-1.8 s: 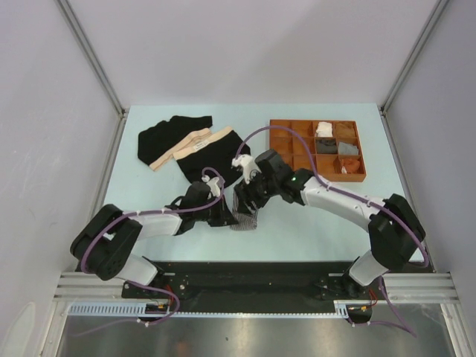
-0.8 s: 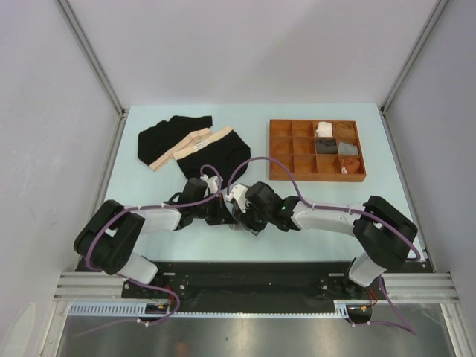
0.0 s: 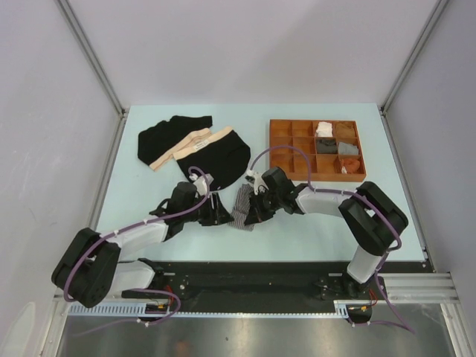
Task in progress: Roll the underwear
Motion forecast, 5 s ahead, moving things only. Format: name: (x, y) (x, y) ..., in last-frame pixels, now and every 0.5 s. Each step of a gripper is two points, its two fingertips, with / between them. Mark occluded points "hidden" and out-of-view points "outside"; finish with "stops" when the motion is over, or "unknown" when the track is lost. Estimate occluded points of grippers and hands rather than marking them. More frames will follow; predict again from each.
grey striped underwear: (244, 208) (245, 207) (246, 206) (243, 210) (239, 216) (237, 219) (236, 220) (236, 221) (236, 222) (237, 219) (237, 217)
robot's left gripper: (225, 219)/(233, 218) (228, 219)/(236, 218) (237, 214)/(238, 214) (234, 217)/(234, 217) (226, 227)/(226, 227) (225, 229)/(225, 229) (224, 227)/(224, 227) (216, 220)/(229, 212) (206, 217)/(219, 212) (218, 216)/(230, 215) (227, 217)/(230, 217)
robot's right gripper: (247, 223)/(247, 223) (250, 221)/(250, 221) (250, 221)/(251, 221) (252, 208)/(262, 202) (224, 240)/(231, 228) (224, 244)/(229, 233) (228, 234)/(228, 233) (231, 232)/(231, 232) (236, 229)/(236, 229) (237, 224)/(237, 224) (236, 223)/(236, 223)

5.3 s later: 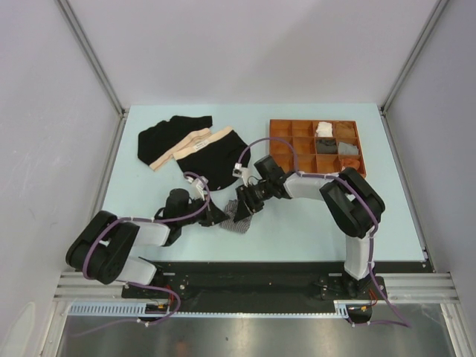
grey striped underwear: (237, 216) (237, 215) (236, 215) (236, 214) (238, 212) (240, 212) (241, 211) (242, 209) (243, 209) (245, 209) (248, 208)
robot's left gripper: (228, 216)/(228, 216) (228, 213)/(228, 213) (228, 213)/(228, 213) (227, 212)/(230, 211) (220, 208)/(232, 206) (223, 207)/(235, 206) (232, 204)/(233, 204) (234, 201)/(235, 201) (236, 202)/(237, 202) (236, 203)/(237, 203) (222, 196)/(240, 198)
robot's right gripper: (235, 220)/(239, 217) (234, 210)/(243, 201) (234, 228)/(243, 217) (241, 223)/(241, 223) (243, 218)/(244, 217) (246, 215)/(247, 215) (245, 214)/(248, 215) (252, 203)/(264, 203) (249, 200)/(260, 202) (244, 210)/(249, 210) (250, 206)/(251, 206)

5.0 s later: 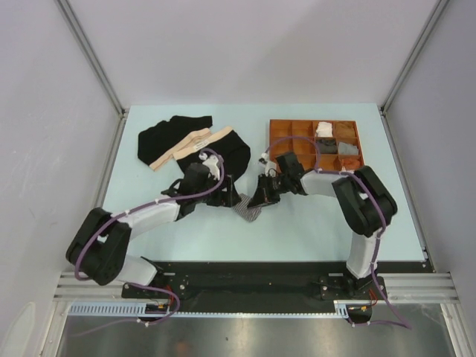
grey striped underwear: (248, 208) (284, 172) (314, 151) (327, 155) (327, 161) stops
robot's left gripper: (222, 196)/(240, 198) (181, 153)/(204, 150) (180, 161)/(202, 158) (182, 163)/(204, 160) (182, 163)/(204, 160) (182, 163)/(203, 160) (182, 164)/(203, 161) (183, 165)/(204, 162) (183, 165)/(204, 162) (179, 165)/(201, 162) (170, 169)/(185, 161)
robot's right gripper: (250, 206)/(251, 206) (301, 155)/(301, 155) (314, 147)/(315, 147) (330, 156)/(331, 156) (330, 162)/(330, 162) (329, 168)/(330, 168) (323, 167)/(333, 169) (323, 149)/(337, 152) (328, 158)/(333, 159) (322, 160)/(334, 163) (273, 144)/(290, 143)

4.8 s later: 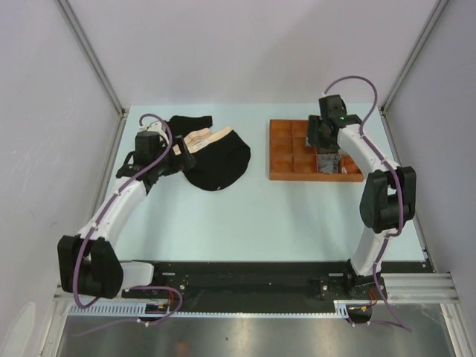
black underwear with beige waistband: (214, 158) (214, 158) (215, 159) (219, 164) (223, 179) (224, 186) (225, 186) (225, 186) (225, 190) (225, 195) (226, 194)
robot's left gripper: (171, 167)/(193, 160) (177, 173)/(189, 165) (188, 173)/(195, 169) (197, 182)/(197, 182) (214, 218)/(228, 218) (181, 204)/(202, 198) (181, 214)/(196, 208) (183, 212)/(196, 206) (190, 210)/(192, 209) (189, 213)/(189, 213) (191, 199)/(191, 199)
robot's right gripper: (309, 146)/(326, 148) (239, 164)/(254, 161) (240, 165)/(255, 163) (243, 164)/(258, 161) (244, 181)/(259, 178) (230, 207)/(243, 203) (211, 220)/(223, 215) (216, 220)/(220, 218) (219, 220)/(219, 219) (220, 229)/(220, 229) (227, 208)/(227, 208)

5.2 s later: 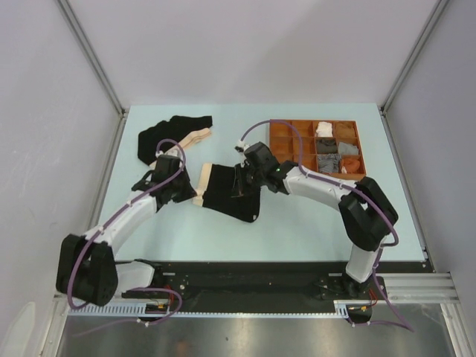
black underwear with beige waistband: (227, 192) (226, 185) (225, 179) (223, 176) (222, 174) (222, 173) (221, 171) stops
robot's left gripper: (195, 194)/(195, 194) (199, 174)/(199, 174) (204, 158)/(204, 158) (204, 157)/(204, 157) (202, 152)/(204, 151) (187, 148)/(206, 142) (186, 170)/(203, 163) (186, 170)/(199, 165) (189, 178)/(201, 172) (208, 199)/(223, 194) (182, 173)/(197, 163)
robot's right gripper: (232, 195)/(232, 195) (231, 177)/(231, 177) (237, 169)/(237, 169) (238, 166)/(238, 166) (230, 161)/(244, 162) (237, 159)/(256, 157) (243, 185)/(255, 182) (248, 180)/(256, 179) (244, 177)/(259, 175) (240, 170)/(257, 167) (243, 182)/(255, 181)

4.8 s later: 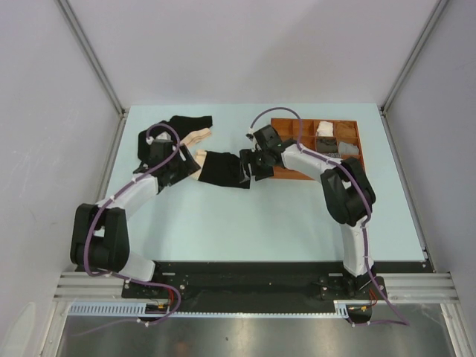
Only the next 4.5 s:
black underwear with beige waistband: (220, 169) (220, 169) (222, 170) (225, 172) (235, 183) (234, 184) (233, 185) (232, 186) (232, 194) (231, 202)
robot's left gripper: (184, 176)/(200, 167) (183, 172)/(198, 163) (190, 165)/(204, 157) (202, 180)/(216, 174) (237, 209)/(251, 208) (250, 196)/(267, 199) (202, 182)/(218, 179) (200, 194)/(214, 191) (207, 197)/(207, 197) (213, 220)/(213, 220)
robot's right gripper: (241, 180)/(255, 179) (243, 181)/(254, 181) (241, 181)/(252, 181) (241, 179)/(254, 179) (243, 165)/(262, 164) (255, 167)/(274, 169) (239, 197)/(257, 202) (234, 198)/(251, 204) (234, 197)/(251, 202) (241, 185)/(253, 190)

